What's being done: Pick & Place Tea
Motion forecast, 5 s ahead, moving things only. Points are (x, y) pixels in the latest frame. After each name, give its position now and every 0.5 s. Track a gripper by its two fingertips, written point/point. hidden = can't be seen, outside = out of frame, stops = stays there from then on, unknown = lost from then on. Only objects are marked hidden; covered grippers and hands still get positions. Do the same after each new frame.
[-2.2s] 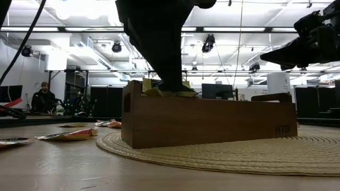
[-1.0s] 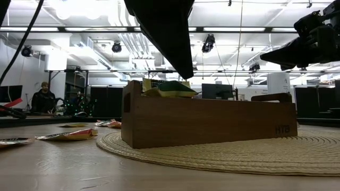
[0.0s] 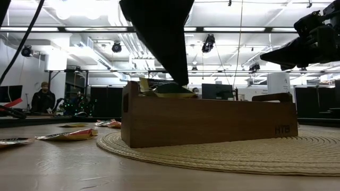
yellow-green tea packet: (172, 91) (172, 91) (169, 94) (162, 102) (158, 107) (158, 104) (157, 98) (156, 99) (153, 103) (154, 96) (154, 95)
wooden tea box: (206, 118) (206, 118) (206, 118) (205, 118) (204, 118) (203, 119) (201, 118) (201, 118) (199, 119) stops
robot's left gripper: (183, 78)/(183, 78) (186, 72)/(186, 72) (176, 82)/(176, 82) (172, 90)/(172, 90) (169, 111)/(169, 111) (169, 106)/(169, 106) (173, 63)/(173, 63) (162, 98)/(162, 98) (163, 92)/(163, 92) (151, 66)/(151, 66) (129, 39)/(129, 39)

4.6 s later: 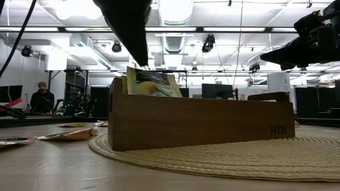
yellow-green tea packet: (74, 126) (74, 126) (74, 126) (74, 126) (74, 126) (74, 126) (83, 121) (100, 104) (130, 74) (159, 52) (170, 45)
robot's left gripper: (146, 61)/(146, 61) (120, 43)/(120, 43) (99, 60)/(100, 59) (85, 76)/(94, 75) (78, 92)/(87, 94) (69, 115)/(80, 117) (73, 119)/(75, 119) (91, 104)/(91, 104) (119, 70)/(119, 70) (147, 51)/(147, 51) (155, 51)/(155, 51)

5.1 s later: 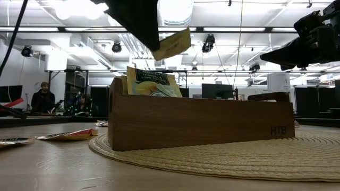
yellow-green tea packet: (154, 95) (154, 95) (146, 101) (140, 105) (139, 104) (139, 102) stops
yellow-green tea packet: (172, 45) (172, 56) (156, 76) (145, 88) (153, 76) (177, 49) (201, 21) (198, 11) (173, 17) (171, 19) (173, 22)
wooden tea box: (198, 119) (198, 119) (193, 119) (189, 118) stops
round woven placemat: (229, 151) (229, 151) (225, 150) (222, 150) stops
red-orange tea packet: (68, 135) (68, 135) (64, 136) (61, 136) stops
robot's left gripper: (155, 48)/(155, 48) (154, 62)/(154, 62) (138, 99)/(138, 99) (124, 96)/(124, 96) (132, 87)/(132, 87) (157, 41)/(157, 41) (172, 36)/(172, 36) (179, 27)/(179, 27) (149, 35)/(149, 35) (154, 29)/(154, 29) (156, 30)/(156, 30)
robot's right gripper: (261, 58)/(261, 58) (261, 58)/(261, 58) (261, 58)/(261, 58) (261, 58)/(261, 58) (261, 58)/(261, 58) (260, 39)/(260, 39) (258, 24)/(258, 24) (234, 4)/(234, 4) outside outside/(200, 2) (181, 15)/(184, 28)

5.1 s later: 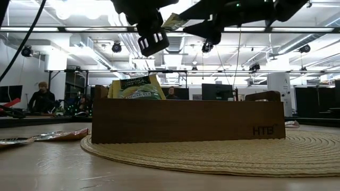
yellow-green tea packet: (140, 100) (140, 100) (140, 100) (140, 100) (140, 100) (140, 100) (140, 100) (139, 100) (138, 101) hidden (121, 94)
yellow-green tea packet: (173, 22) (175, 25) (178, 27) (189, 28) (202, 28) (191, 35) (173, 39) (157, 48) (141, 67) (136, 80) (131, 84)
wooden tea box: (188, 118) (188, 118) (188, 118) (188, 118) (188, 118) (188, 118) (188, 118) (188, 118) (188, 118) (188, 118) (179, 118)
round woven placemat: (222, 150) (222, 150) (222, 150) (222, 150) (222, 150) (222, 150) (222, 150) (222, 150) (222, 150) (222, 150) (214, 151)
red-orange tea packet: (61, 136) (61, 136) (61, 136) (61, 136) (61, 136) (61, 136) (61, 136) (61, 136) (61, 136) (61, 136) (52, 136)
robot's left gripper: (156, 30)/(156, 30) (156, 30)/(156, 30) (154, 26)/(156, 28) (156, 30)/(161, 39) outside (101, 12)/(110, 8) (102, 19)/(110, 15) stops
robot's right gripper: (178, 17)/(181, 30) (180, 24)/(180, 24) (181, 23)/(181, 23) (188, 21)/(188, 21) (207, 19)/(207, 19) (193, 26)/(193, 26) (179, 11)/(179, 11) (153, 35)/(153, 35) (143, 64)/(143, 64) (143, 61)/(143, 61) (135, 75)/(135, 75)

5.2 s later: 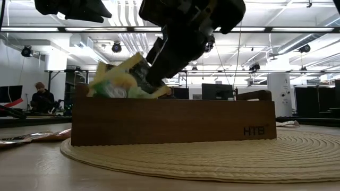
yellow-green tea packet: (121, 94) (122, 98) (123, 101) (123, 103) hidden hidden (122, 103) stops
yellow-green tea packet: (128, 85) (127, 79) (127, 73) (125, 74) (124, 80) (123, 79) (124, 76) (127, 68) (127, 66) (126, 71) (124, 76)
robot's right gripper: (147, 78)/(147, 78) (143, 75)/(143, 75) (145, 59)/(145, 59) (147, 66)/(145, 68) (161, 70)/(154, 76) (157, 71)/(154, 74) (154, 72)/(154, 72) (155, 58)/(155, 58) (149, 61)/(149, 61) (147, 72)/(147, 72) (148, 74)/(148, 74)

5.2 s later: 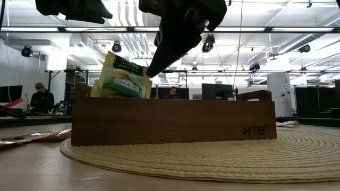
yellow-green tea packet: (124, 77) (123, 81) (122, 84) (122, 85) (120, 93) (124, 88) (125, 87) (126, 94) (130, 94) (134, 93) (137, 92)
wooden tea box: (173, 118) (173, 118) (173, 118) (173, 118) (169, 119) (174, 118) (175, 118) (176, 118) (181, 118) (186, 118) (189, 118)
round woven placemat: (209, 152) (209, 152) (209, 152) (209, 152) (206, 152) (210, 151) (211, 151) (211, 151) (214, 150) (219, 150) (222, 150)
robot's right gripper: (149, 74)/(149, 74) (152, 63)/(150, 66) (153, 42)/(153, 42) (125, 67)/(125, 67) (126, 113)/(126, 113) (134, 98)/(134, 98) (114, 68)/(114, 68) (120, 102)/(120, 102) (140, 104)/(140, 104) (128, 89)/(128, 89) (117, 125)/(117, 125)

